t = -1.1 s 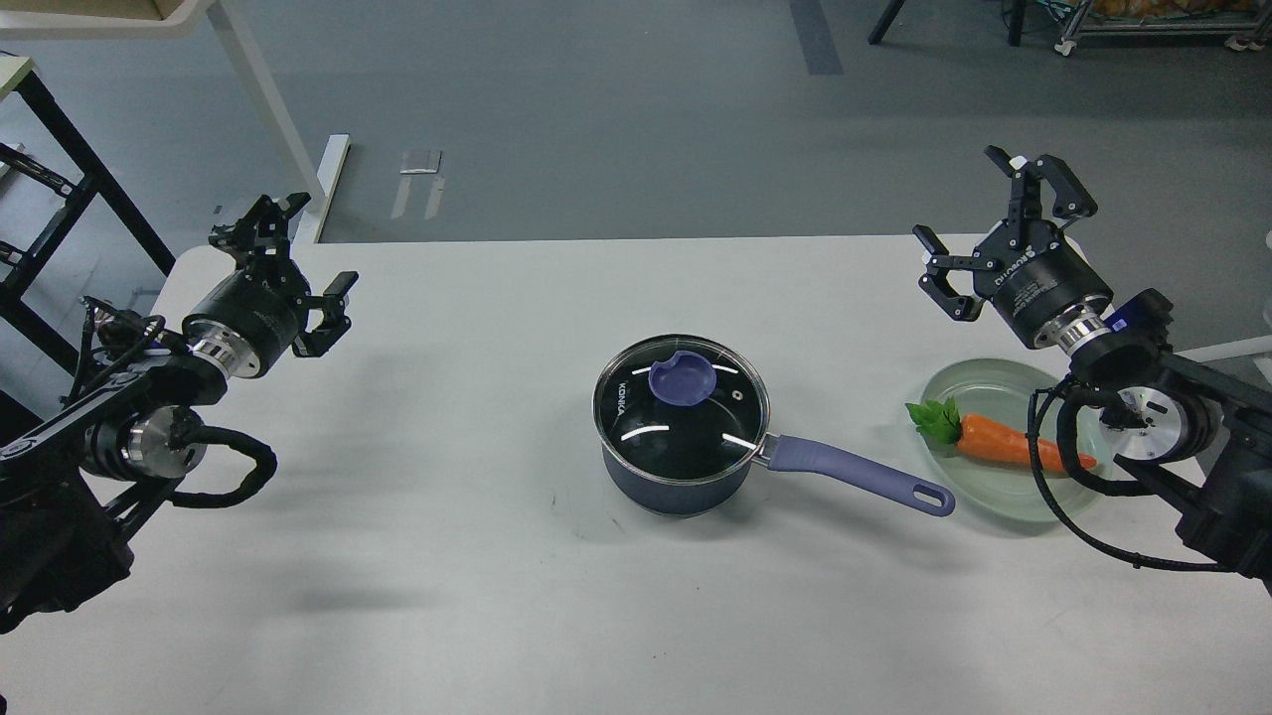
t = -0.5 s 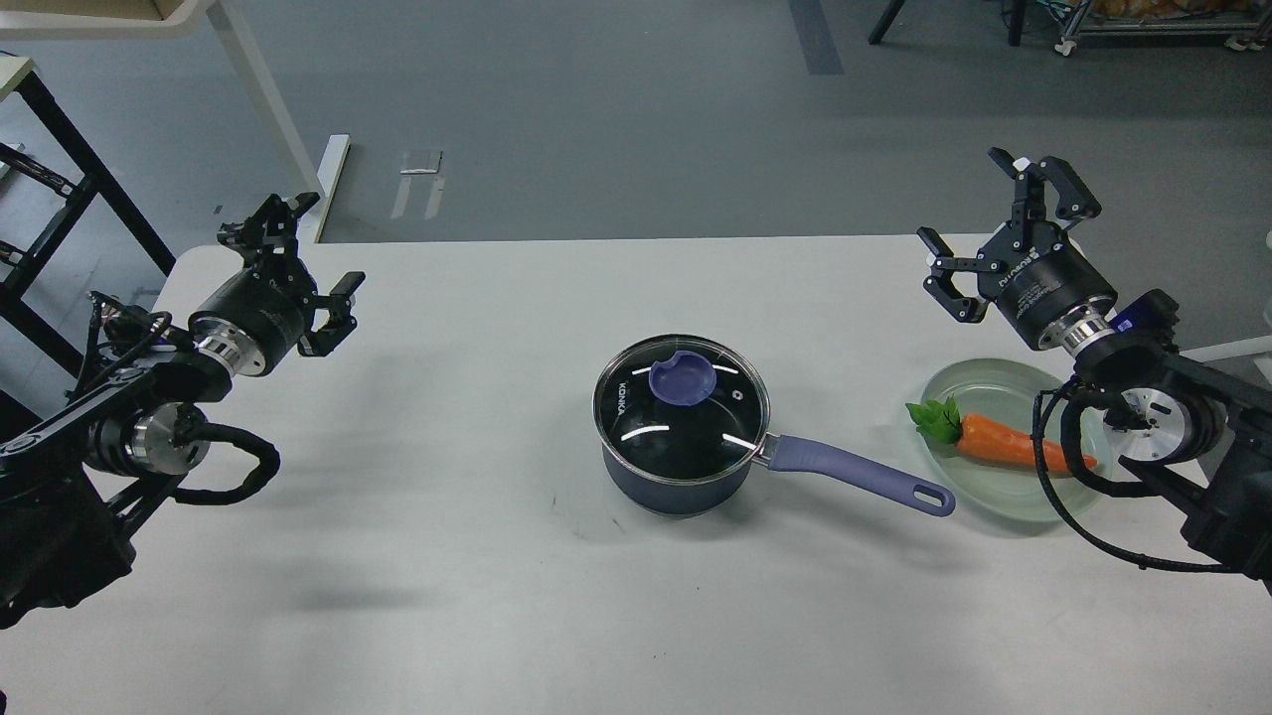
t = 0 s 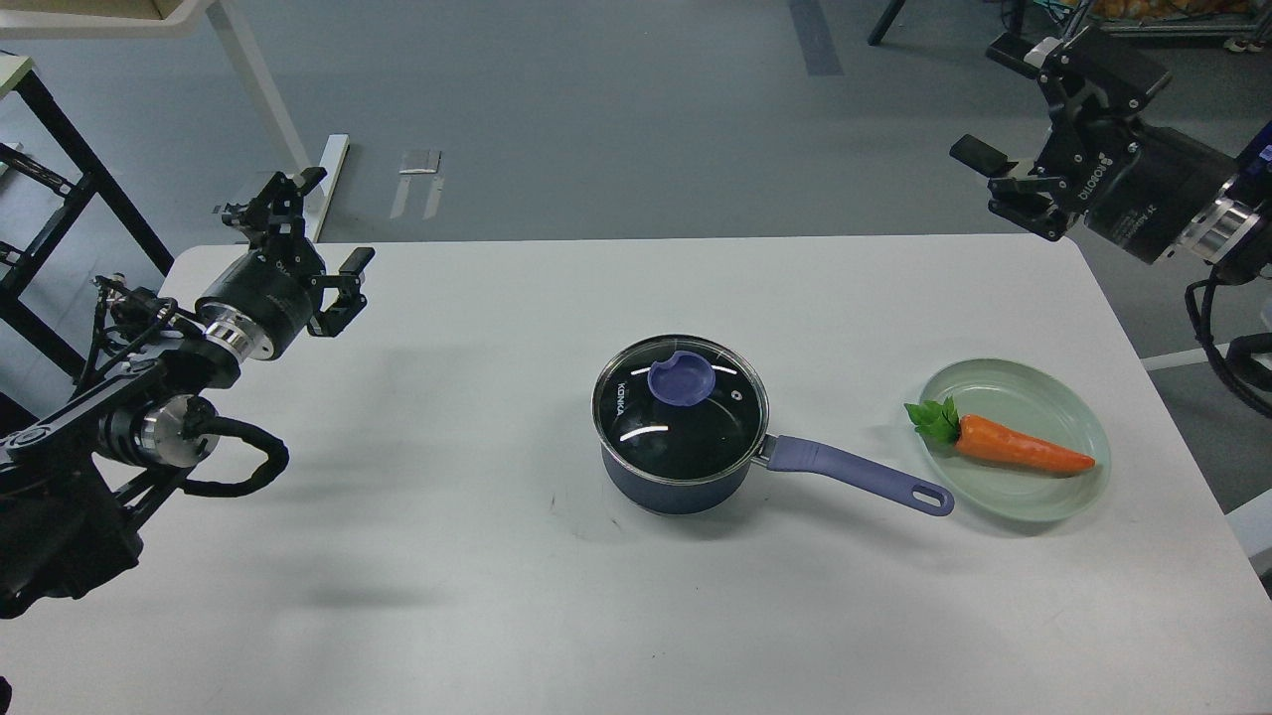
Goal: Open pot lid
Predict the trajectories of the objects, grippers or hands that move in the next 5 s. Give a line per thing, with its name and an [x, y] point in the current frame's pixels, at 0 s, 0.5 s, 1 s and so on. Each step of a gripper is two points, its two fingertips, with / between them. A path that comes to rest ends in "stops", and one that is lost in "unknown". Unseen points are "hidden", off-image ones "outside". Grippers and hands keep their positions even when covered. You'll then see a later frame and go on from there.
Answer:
robot's left gripper: [311, 171]/[358, 244] [330, 163]/[377, 237] [342, 158]/[387, 233] [341, 159]/[387, 233] [344, 159]/[390, 234] [344, 158]/[390, 232] [350, 109]/[390, 185] [660, 234]/[613, 215] [717, 386]/[686, 307] [696, 410]/[664, 337] [696, 420]/[665, 349]
robot's right gripper: [992, 48]/[955, 142] [841, 360]/[884, 323] [854, 493]/[879, 417] [858, 508]/[883, 436] [860, 523]/[882, 461] [867, 510]/[879, 479] stops

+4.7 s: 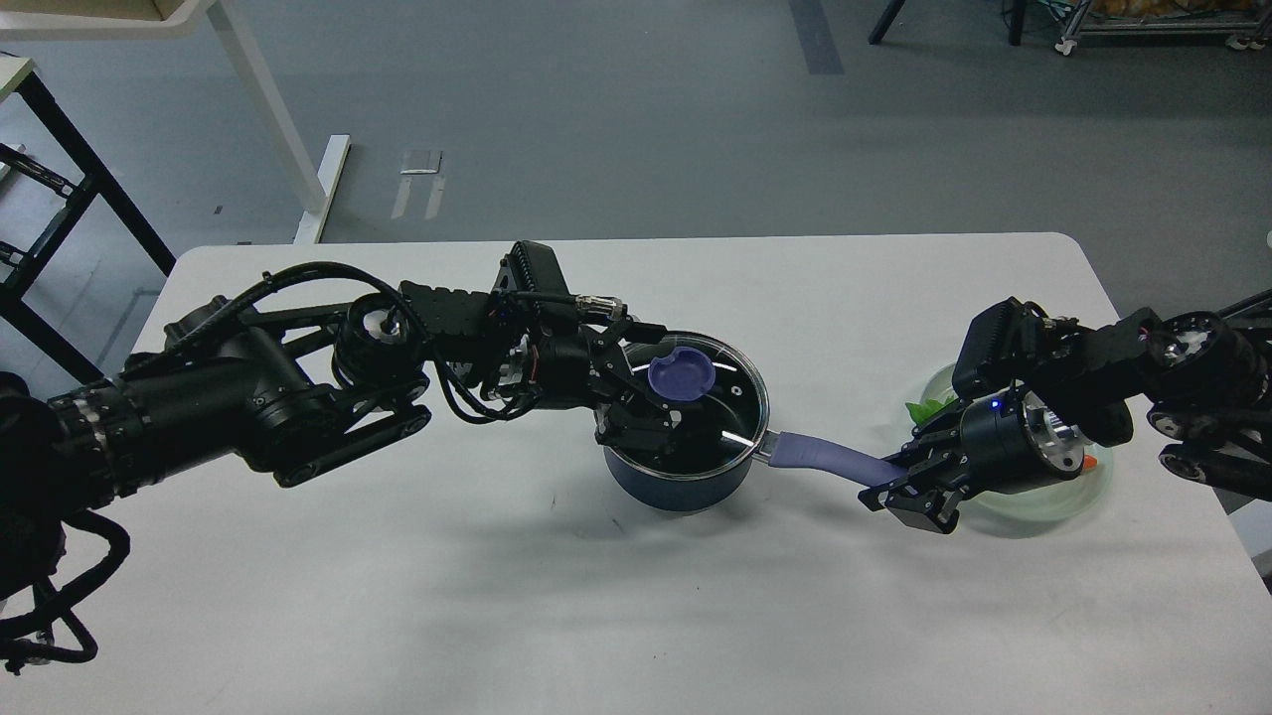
glass lid with purple knob: [682, 405] [682, 405] [688, 403] [553, 347] [415, 387] [381, 429] [357, 463] [353, 476] stops
robot's left gripper: [695, 412]/[662, 340] [701, 421]/[675, 356] [708, 400]/[695, 365] [600, 290]/[583, 253] [417, 389]/[396, 358] [365, 440]/[342, 411] [359, 472]/[328, 430] [357, 485]/[313, 426] [378, 283]/[328, 286] [266, 95]/[296, 176] [296, 102]/[335, 184]
robot's right gripper: [867, 502]/[878, 476] [868, 504]/[879, 477] [869, 506]/[880, 480] [869, 505]/[881, 478] [869, 505]/[880, 478] [869, 504]/[881, 477] [870, 503]/[881, 476] [870, 503]/[881, 477] [868, 501]/[880, 474] [868, 510]/[887, 464] [863, 457]/[900, 399]

